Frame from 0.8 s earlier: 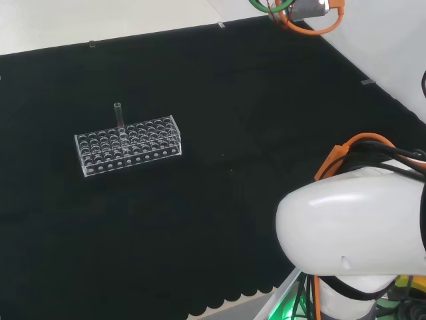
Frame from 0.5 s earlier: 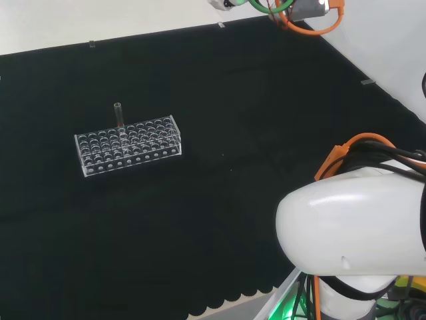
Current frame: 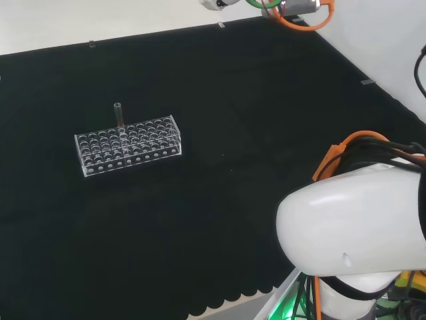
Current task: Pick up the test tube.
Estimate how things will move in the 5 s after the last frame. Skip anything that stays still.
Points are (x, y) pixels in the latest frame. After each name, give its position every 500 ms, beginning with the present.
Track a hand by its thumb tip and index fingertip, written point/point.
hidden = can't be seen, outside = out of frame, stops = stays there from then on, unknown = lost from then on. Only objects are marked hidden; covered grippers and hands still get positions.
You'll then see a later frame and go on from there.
robot hand: (206, 5)/(207, 0) (189, 13)/(189, 0) (172, 22)/(171, 1) (154, 34)/(152, 4) (139, 50)/(136, 18) (127, 68)/(121, 40) (114, 85)/(106, 61) (116, 99)/(108, 79) (121, 113)/(113, 95) (121, 114)/(115, 98) (121, 115)/(116, 100)

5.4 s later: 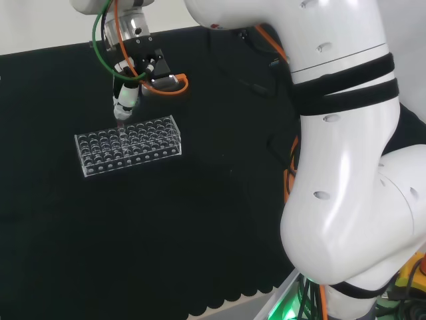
clear glass test tube: (122, 129) (122, 129) (122, 129) (122, 128) (121, 128) (120, 125) (119, 121) (118, 111) (118, 101) (118, 90) (118, 80)
robot hand: (121, 116)/(117, 102) (118, 116)/(115, 103) (120, 117)/(115, 106) (122, 114)/(113, 105) (122, 110)/(111, 102) (119, 108)/(109, 101) (119, 105)/(108, 97) (121, 96)/(110, 88) (123, 86)/(111, 78) (124, 77)/(112, 67) (126, 67)/(113, 57)

